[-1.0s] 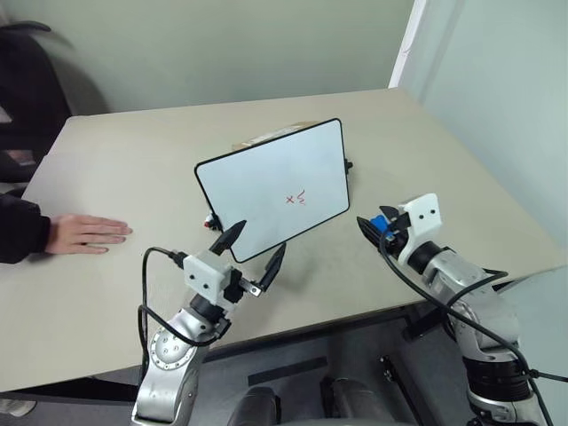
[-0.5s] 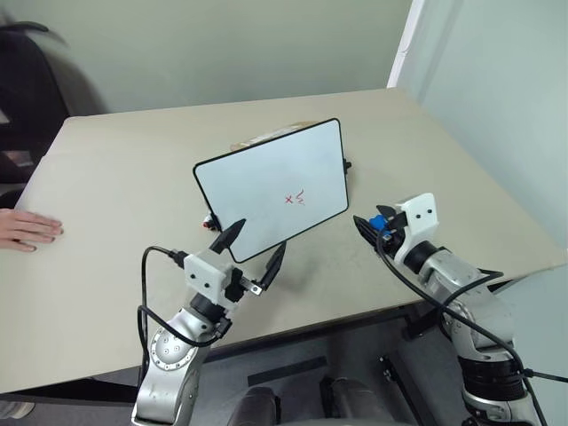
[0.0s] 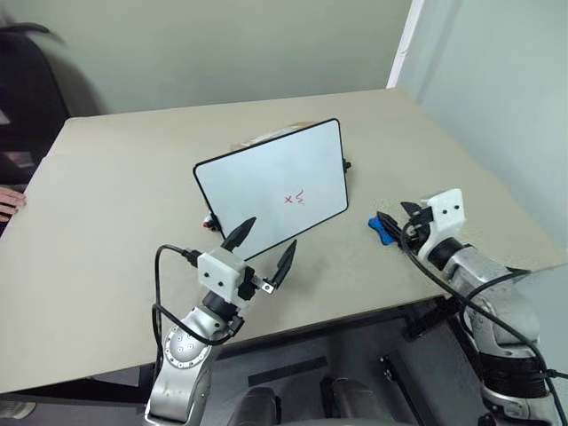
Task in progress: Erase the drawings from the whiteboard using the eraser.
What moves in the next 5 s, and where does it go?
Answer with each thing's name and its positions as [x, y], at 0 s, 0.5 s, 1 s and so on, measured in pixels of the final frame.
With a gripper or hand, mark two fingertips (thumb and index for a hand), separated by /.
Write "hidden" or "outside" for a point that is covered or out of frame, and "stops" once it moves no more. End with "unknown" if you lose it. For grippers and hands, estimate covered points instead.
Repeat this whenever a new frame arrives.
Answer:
blue bone-shaped eraser: [382, 230] [382, 230] [382, 230] [382, 229] [355, 217] [322, 210] [301, 205] [299, 194] [302, 196] [310, 215] [295, 199]
left gripper: [257, 217]/[296, 239] [260, 223]/[300, 244] [257, 226]/[297, 247] [253, 225]/[295, 245] [250, 225]/[292, 245] [246, 225]/[289, 244] [243, 225]/[287, 245] stops
right gripper: [376, 211]/[400, 202] [377, 221]/[406, 208] [369, 231]/[393, 218] [375, 228]/[387, 221] [348, 217]/[360, 210] [315, 210]/[327, 202] [294, 206]/[306, 197] [293, 195]/[305, 186] [295, 197]/[307, 188] [303, 217]/[314, 207] [289, 202]/[300, 191]
human hand: [9, 190]/[26, 196] [2, 202]/[14, 210] outside outside outside outside outside outside outside outside outside

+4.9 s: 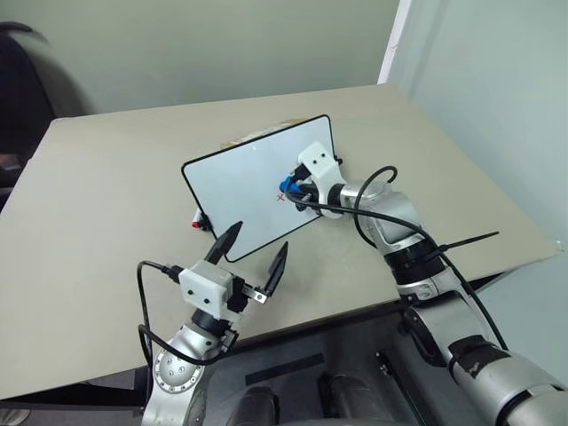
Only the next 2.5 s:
blue bone-shaped eraser: [295, 193] [296, 222] [288, 197] [328, 211] [368, 224] [387, 230]
right gripper: [288, 196]/[300, 185] [289, 225]/[301, 215] [282, 201]/[294, 190] [321, 213]/[334, 203] [359, 225]/[374, 216] [370, 231]/[393, 218]

